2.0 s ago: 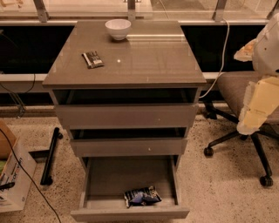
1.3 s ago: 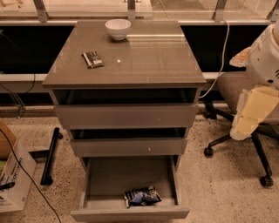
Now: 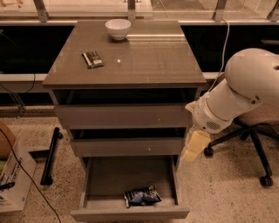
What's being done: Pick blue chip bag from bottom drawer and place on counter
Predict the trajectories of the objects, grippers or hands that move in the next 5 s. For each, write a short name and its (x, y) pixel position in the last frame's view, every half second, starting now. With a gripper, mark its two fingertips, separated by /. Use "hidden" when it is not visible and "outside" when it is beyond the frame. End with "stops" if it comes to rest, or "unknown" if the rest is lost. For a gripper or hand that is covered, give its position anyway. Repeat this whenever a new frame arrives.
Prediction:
robot gripper with yellow fingers: (187, 159)/(186, 108) (172, 168)/(174, 116) (159, 179)/(163, 134) (154, 186)/(158, 144) (151, 191)/(155, 152) (151, 192)/(155, 153) (152, 194)/(156, 157) (154, 197)/(157, 162) (156, 201)/(160, 170) (152, 202)/(155, 174) (146, 203)/(149, 178)

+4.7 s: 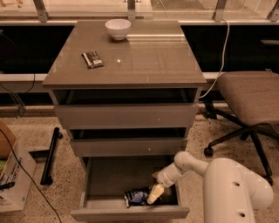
blue chip bag: (142, 197) (142, 197) (142, 197) (141, 197) (144, 193) (150, 186) (159, 181) (166, 176) (172, 156) (174, 133) (173, 111)
robot gripper with yellow fingers: (150, 202)/(153, 176) (145, 203)/(147, 179) (139, 204)/(141, 183) (136, 200)/(136, 189) (140, 193)/(140, 185) (146, 184)/(145, 178) (153, 179)/(153, 173) (161, 174)/(159, 166) (165, 154)/(163, 145) (167, 133)/(163, 123) (165, 112)/(160, 102)

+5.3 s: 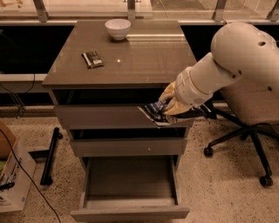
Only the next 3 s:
blue chip bag: (174, 111) (172, 99) (171, 85) (169, 72) (165, 66) (161, 62) (157, 59)
robot gripper with yellow fingers: (165, 112)/(160, 102) (164, 101)/(160, 90) (164, 87)/(160, 75) (162, 73)/(158, 63) (159, 69)/(156, 53) (157, 69)/(153, 46) (154, 69)/(151, 38)

